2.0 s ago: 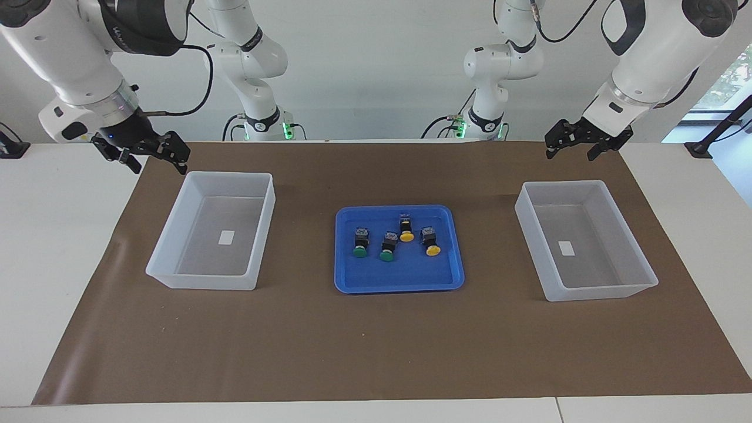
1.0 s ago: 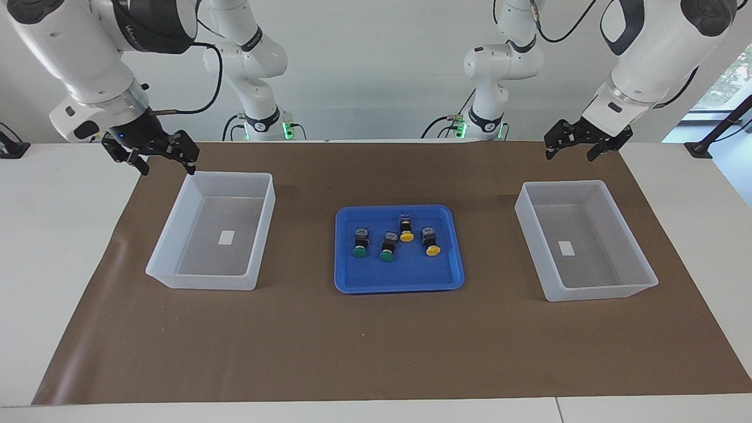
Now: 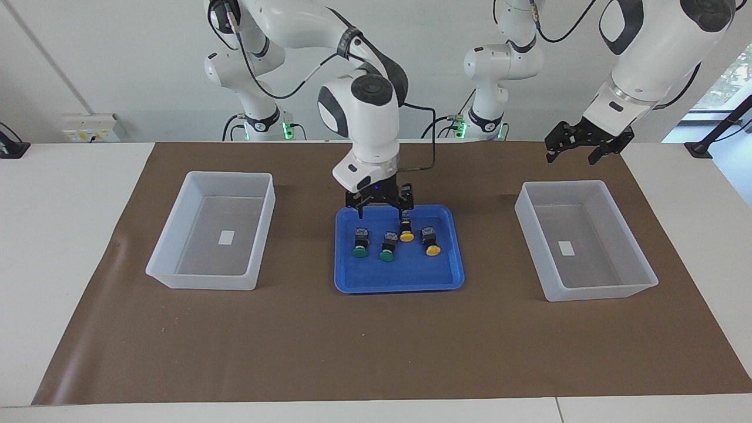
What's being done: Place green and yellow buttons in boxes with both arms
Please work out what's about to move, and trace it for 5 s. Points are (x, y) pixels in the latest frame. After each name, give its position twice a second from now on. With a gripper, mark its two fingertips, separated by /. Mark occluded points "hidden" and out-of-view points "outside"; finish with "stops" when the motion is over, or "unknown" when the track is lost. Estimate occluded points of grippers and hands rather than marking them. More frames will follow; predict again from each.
green push button: (388, 247) (388, 247) (388, 247) (387, 246) (386, 242) (368, 235) (256, 213) (207, 222) (210, 234) (215, 239) (218, 241)
robot's left gripper: (552, 160)/(591, 161) (551, 162)/(589, 163) (546, 163)/(585, 164) (544, 163)/(583, 165) (544, 163)/(583, 165) (545, 164)/(584, 166) (480, 187)/(518, 188) (409, 219)/(441, 218) (399, 225)/(430, 224) (393, 228)/(423, 227) (393, 227)/(420, 226)
robot's right gripper: (373, 229)/(406, 230) (376, 242)/(400, 243) (377, 244)/(397, 244) (377, 245)/(397, 245) (381, 244)/(395, 244) (369, 234)/(384, 234) (226, 205)/(243, 203) (207, 224)/(223, 222) (206, 230)/(221, 229) (210, 237)/(224, 236) (204, 235)/(229, 234)

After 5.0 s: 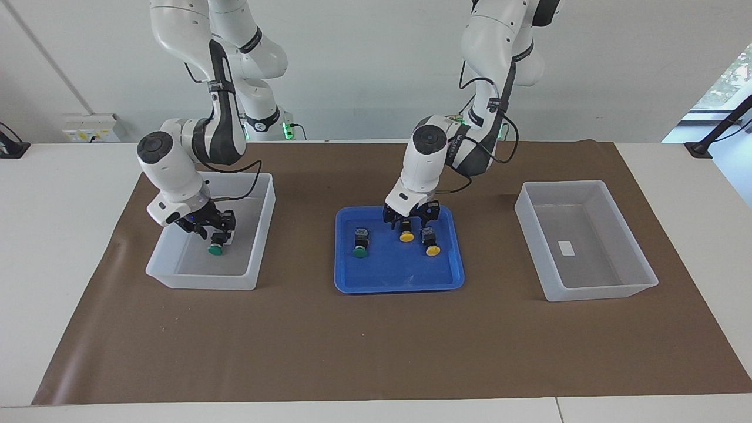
green push button: (361, 243) (361, 243) (361, 243) (361, 243) (361, 243) (361, 243) (361, 243) (361, 243) (364, 242) (352, 229) (270, 222)
yellow push button: (405, 228) (405, 228) (406, 229) (409, 225) (442, 216) (508, 222) (567, 229) (576, 227) (588, 238) stops
yellow push button: (430, 242) (429, 235) (426, 229) stops
robot's left gripper: (393, 227)/(420, 226) (396, 227)/(412, 226) (399, 227)/(410, 227) (399, 223)/(410, 222) (434, 213)/(445, 211) (557, 220)/(569, 220) (570, 226)/(581, 227) (567, 219)/(589, 221) (567, 216)/(598, 219) (554, 212)/(589, 216) (453, 211)/(487, 209)
robot's right gripper: (204, 235)/(230, 234) (204, 214)/(241, 210) (259, 204)/(297, 201) (261, 204)/(299, 202) (269, 205)/(306, 203) (348, 211)/(383, 210) (354, 236)/(386, 236) (352, 239)/(379, 240) (358, 240)/(371, 240) (334, 217)/(350, 218) (243, 209)/(259, 209)

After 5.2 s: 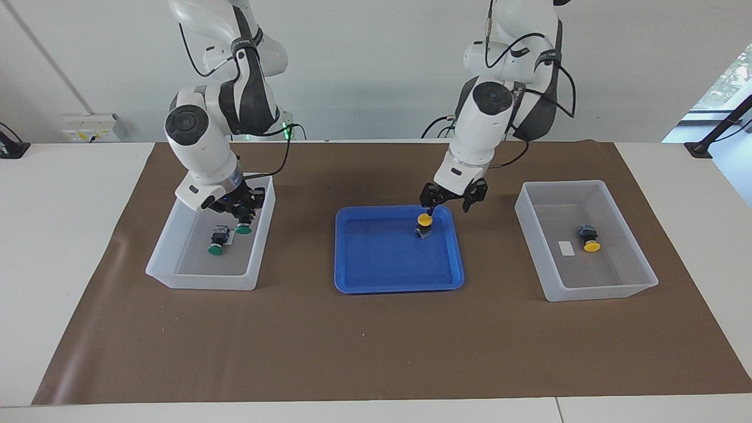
green push button: (243, 220) (238, 229) (233, 241) stops
yellow push button: (423, 226) (423, 226) (423, 227) (424, 227) (431, 224) (506, 203) (598, 201) (560, 219) (545, 217) stops
robot's left gripper: (432, 213)/(465, 210) (412, 227)/(442, 219) (411, 231)/(437, 223) (420, 231)/(429, 228) (422, 230)/(432, 227) (506, 204)/(517, 201) (599, 204)/(611, 203) (545, 223)/(556, 223) (538, 217)/(550, 218) (544, 210)/(578, 214) (576, 187)/(617, 189)
robot's right gripper: (238, 214)/(253, 213) (233, 228)/(247, 225) (227, 238)/(241, 235) (223, 239)/(242, 236) (205, 227)/(240, 221) (173, 184)/(215, 178) (158, 158)/(202, 153) (154, 158)/(198, 153) (148, 159)/(193, 155) (146, 163)/(190, 159) (138, 160)/(183, 157)

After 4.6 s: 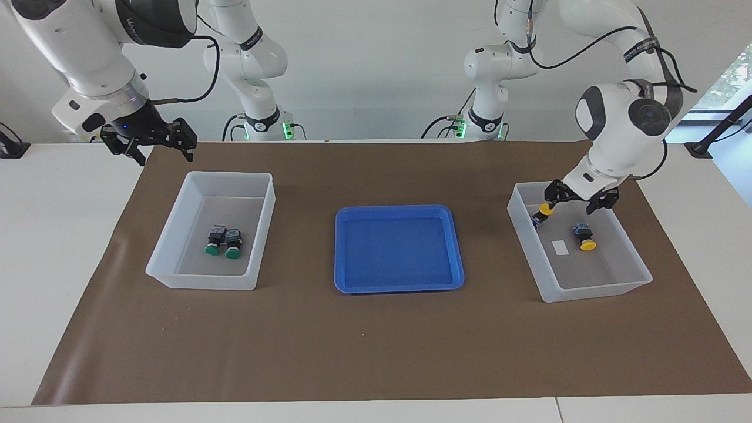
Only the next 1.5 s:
robot's left gripper: (552, 207)/(587, 211) (576, 179)/(617, 181) (559, 164)/(595, 162) (562, 160)/(600, 159)

